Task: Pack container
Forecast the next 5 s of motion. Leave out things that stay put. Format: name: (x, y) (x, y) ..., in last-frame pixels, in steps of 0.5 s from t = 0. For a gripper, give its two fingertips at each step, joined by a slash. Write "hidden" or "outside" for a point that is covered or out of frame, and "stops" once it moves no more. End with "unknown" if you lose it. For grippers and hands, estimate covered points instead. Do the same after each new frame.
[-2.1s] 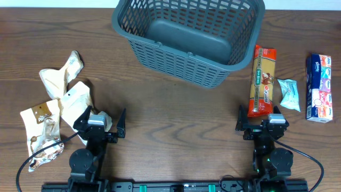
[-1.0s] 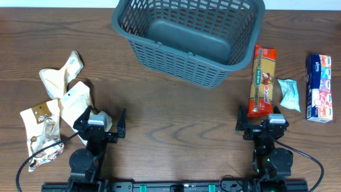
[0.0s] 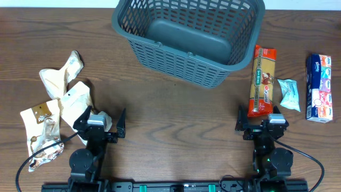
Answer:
grey plastic basket: (189, 41) (189, 41) (189, 41) (189, 41) (189, 41) (189, 40) (189, 40) (190, 40) (189, 40) (186, 41) (182, 41)
robot's left gripper: (92, 107)/(120, 110) (77, 89)/(110, 90) (72, 61)/(108, 60) (73, 67)/(109, 66) (86, 58)/(107, 56) (99, 22)/(111, 21) (118, 24)/(124, 25) (126, 23)/(129, 24) (132, 28)/(133, 29) (129, 40)/(131, 41) (127, 51)/(129, 52)
robot's right gripper: (242, 107)/(270, 107) (250, 98)/(280, 95) (245, 81)/(276, 78) (255, 73)/(258, 73) (247, 71)/(247, 71) (225, 77)/(225, 77) (223, 78)/(223, 78) (224, 81)/(224, 81) (225, 82)/(225, 82) (225, 81)/(225, 81) (229, 80)/(229, 80)

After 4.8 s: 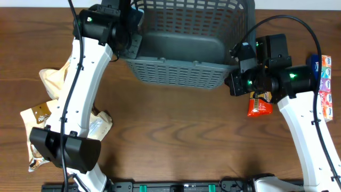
grey plastic basket: (184, 41) (178, 41) stops
robot's left gripper: (128, 47)/(130, 48) (127, 55)/(128, 55) (126, 56)/(128, 57) (123, 55)/(132, 57) (121, 48)/(136, 53) (119, 42)/(141, 48) (112, 37)/(140, 46) (53, 58)/(93, 61) (32, 64)/(69, 56) (52, 75)/(84, 69) (56, 77)/(87, 70)
robot's right gripper: (227, 81)/(227, 81) (230, 79)/(230, 79) (230, 77)/(230, 77) (230, 76)/(231, 76) (227, 79)/(234, 78) (224, 82)/(237, 78) (230, 84)/(245, 80) (277, 82)/(308, 90) (281, 67)/(313, 78) (269, 68)/(296, 77) (257, 74)/(280, 81)

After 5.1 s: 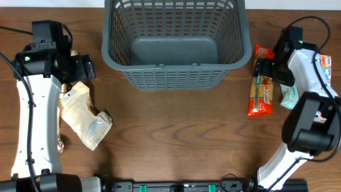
orange spaghetti packet: (262, 81) (262, 81) (261, 80) (268, 68) (285, 44) (254, 22) (194, 21) (180, 49) (178, 63) stops
robot's right gripper: (255, 75)/(278, 83) (251, 77)/(273, 84) (254, 77)/(267, 81) (261, 76)/(263, 76) (302, 18)/(304, 18) outside (175, 24)/(177, 19) (180, 50)/(181, 48) (178, 51)/(185, 38) outside (304, 47)/(328, 49)

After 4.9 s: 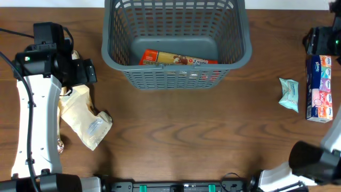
small teal packet: (289, 95) (289, 95) (289, 95) (289, 95) (287, 94) (287, 83) (251, 74) (216, 65) (181, 55) (182, 74) (182, 76)
robot's right gripper: (306, 42)/(331, 43) (287, 68)/(308, 70) (284, 87)/(305, 90) (281, 91)/(301, 94) (284, 93)/(290, 93) (285, 80)/(287, 80) (278, 2)/outside (181, 42)/(182, 39) (183, 61)/(188, 45) (194, 29)/(206, 10) (318, 13)/outside

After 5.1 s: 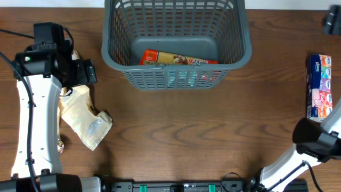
Kleenex tissue multipack: (319, 88) (319, 88) (319, 88) (319, 73) (318, 37) (261, 17) (200, 31) (183, 44) stops
robot's left gripper: (59, 82)/(90, 76) (59, 82)/(90, 76) (59, 83)/(90, 75) (62, 82)/(93, 75) (62, 83)/(93, 77) (62, 83)/(93, 77) (62, 84)/(93, 77) (62, 84)/(93, 77) (62, 87)/(93, 80) (26, 107)/(55, 88) (34, 114)/(59, 90)
robot's right gripper: (332, 23)/outside (340, 69)/outside (312, 85)/(336, 89) (305, 87)/(321, 90) (311, 50)/(318, 51) outside (185, 43)/(187, 35) (177, 62)/(183, 43) outside outside outside

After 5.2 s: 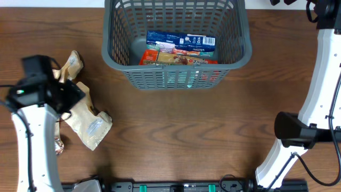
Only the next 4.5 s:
beige pouch with clear window: (85, 116) (85, 116) (85, 116) (89, 112) (93, 109) (89, 82) (113, 43) (140, 14) (170, 25) (166, 47)
robot's left gripper: (55, 119)/(78, 97) (76, 127)/(91, 104) (79, 131)/(96, 111) (87, 126)/(95, 118) (95, 116)/(96, 115) (78, 85)/(80, 85) (82, 10)/(84, 10) (150, 4)/(151, 5) (161, 29)/(162, 30) (160, 40)/(162, 45)
robot's right gripper: outside outside outside outside outside outside outside outside outside (304, 23)/(329, 35)

